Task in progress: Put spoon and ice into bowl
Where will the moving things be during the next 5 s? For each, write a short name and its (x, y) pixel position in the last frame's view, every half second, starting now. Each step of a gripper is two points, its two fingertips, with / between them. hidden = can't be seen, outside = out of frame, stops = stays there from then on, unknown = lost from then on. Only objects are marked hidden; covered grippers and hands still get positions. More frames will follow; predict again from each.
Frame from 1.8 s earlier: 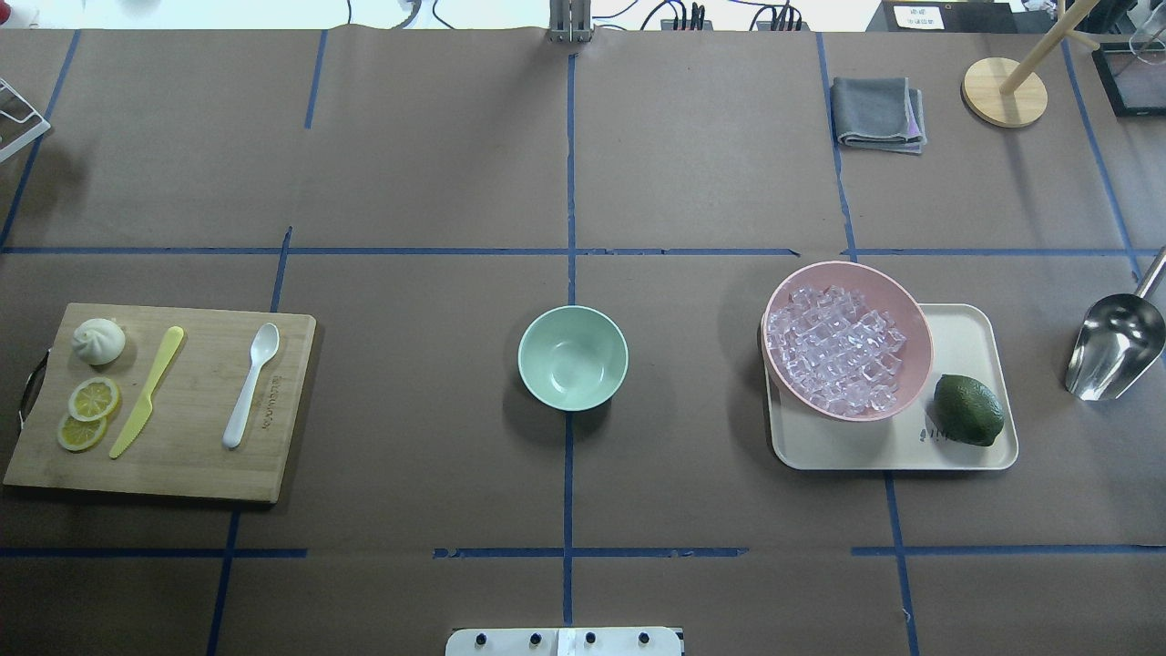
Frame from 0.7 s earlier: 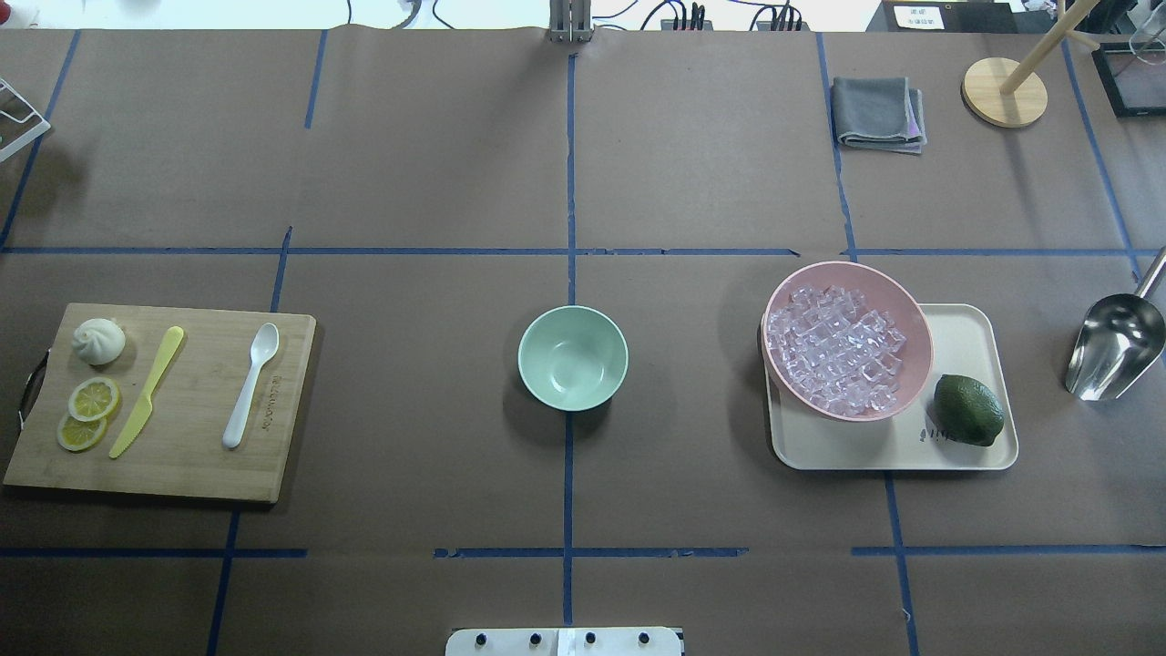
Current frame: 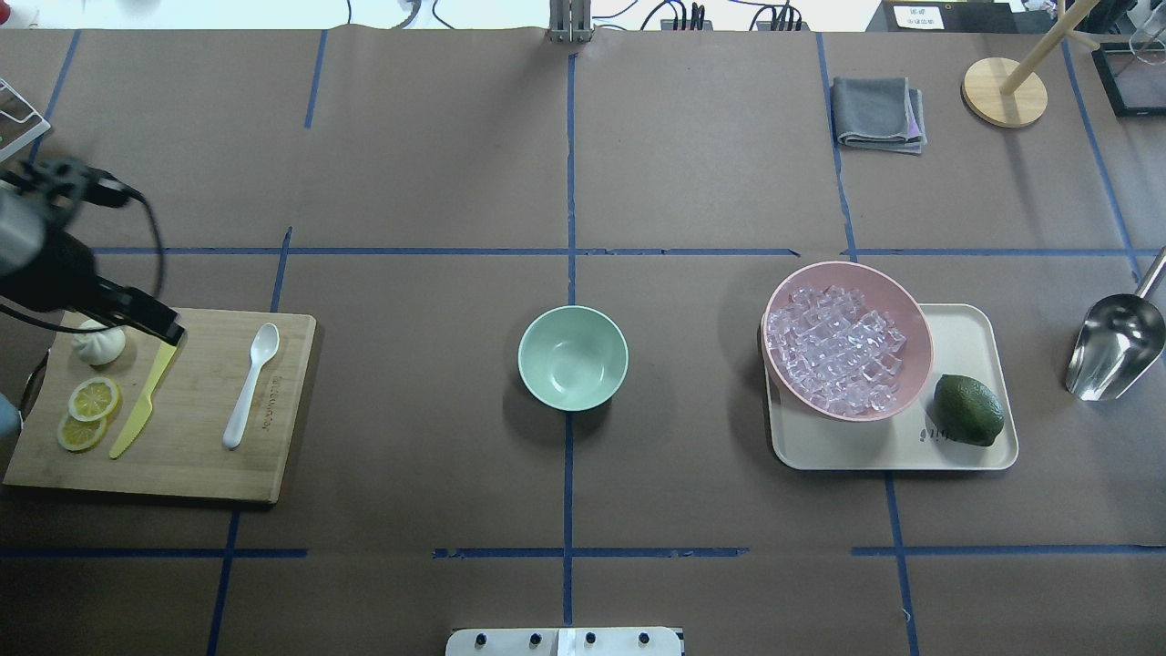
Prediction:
white plastic spoon: (251, 383) (251, 383) (251, 383) (251, 383) (251, 383) (252, 382) (256, 379) (330, 359) (407, 349) (473, 354) (539, 359)
robot's left gripper: (110, 318)/(173, 337) (201, 376)/(260, 401) (224, 384)/(276, 405) (231, 388)/(271, 404) (233, 390)/(269, 404) (235, 392)/(262, 403) (244, 393)/(256, 398) (296, 371)/(309, 375) (421, 368)/(434, 372) (501, 366)/(515, 369) (539, 369)/(553, 373)

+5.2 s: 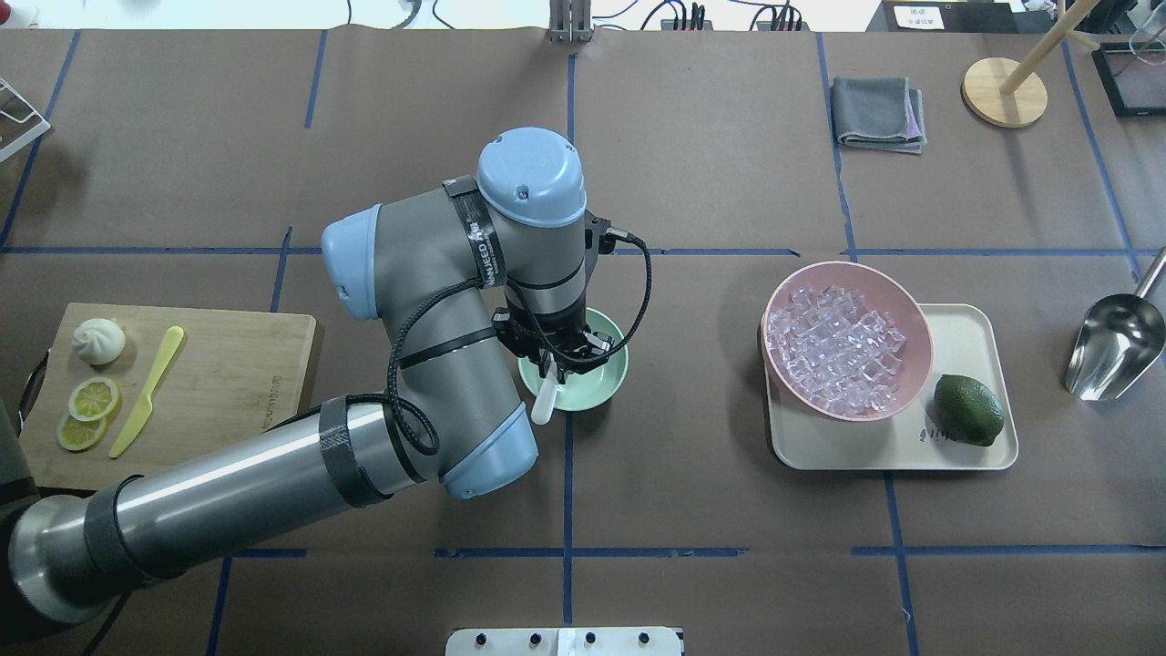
clear ice cube: (854, 333) (854, 333) (854, 333) (854, 333) (854, 333) (854, 333) (854, 333) (854, 333) (854, 333) (818, 336) (709, 345)
robot's left gripper: (546, 372)/(560, 376) (549, 385)/(565, 390) (531, 368)/(589, 387) (459, 332)/(523, 350) (319, 332)/(384, 349) (266, 349)/(336, 365) (261, 351)/(332, 367) (260, 351)/(332, 367) (261, 351)/(333, 367) (247, 353)/(319, 369) (168, 359)/(245, 372)
robot's right gripper: outside outside outside outside (1006, 292)/(1070, 312) (891, 296)/(953, 334) (843, 315)/(902, 351) (834, 320)/(890, 355) (837, 323)/(886, 353) (844, 326)/(860, 337) (729, 325)/(747, 337)

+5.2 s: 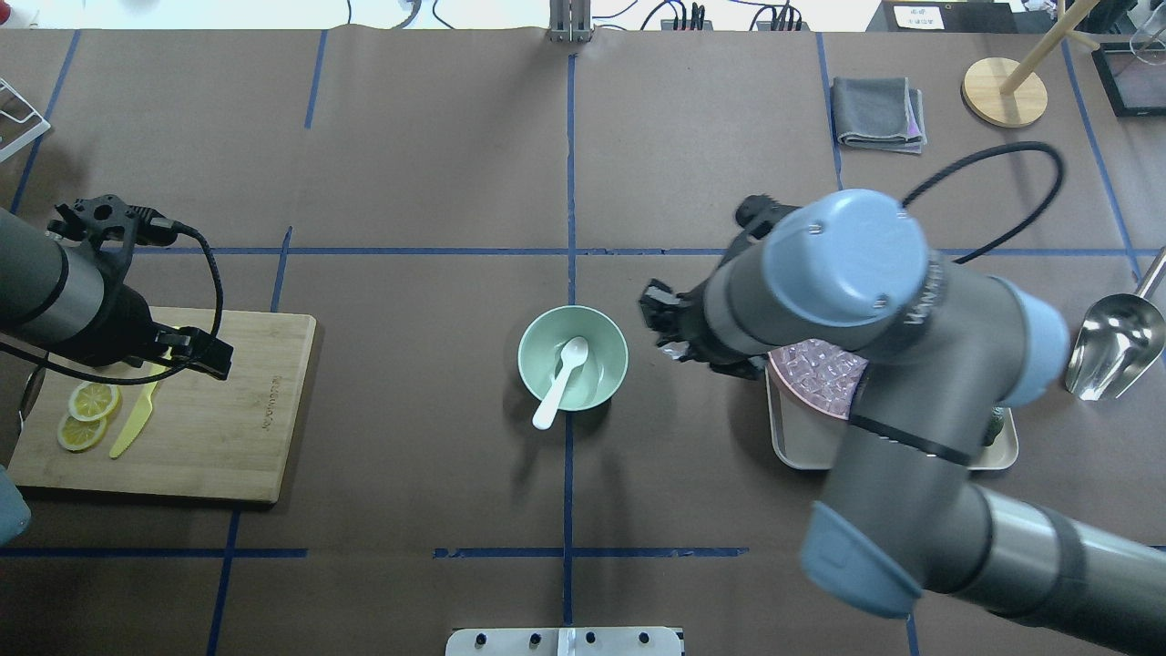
clear ice cube: (672, 348) (591, 356) (580, 360) stops
robot's left gripper: (148, 358)/(226, 370) (138, 359)/(217, 369) (138, 359)/(218, 369) (127, 361)/(207, 371) (55, 349)/(137, 364) outside/(1, 332) outside outside outside outside outside
robot's right gripper: (673, 338)/(691, 349) (591, 350)/(608, 361) (573, 352)/(599, 369) (590, 316)/(652, 357) (829, 290)/(907, 323) (1110, 288)/outside outside outside outside outside outside

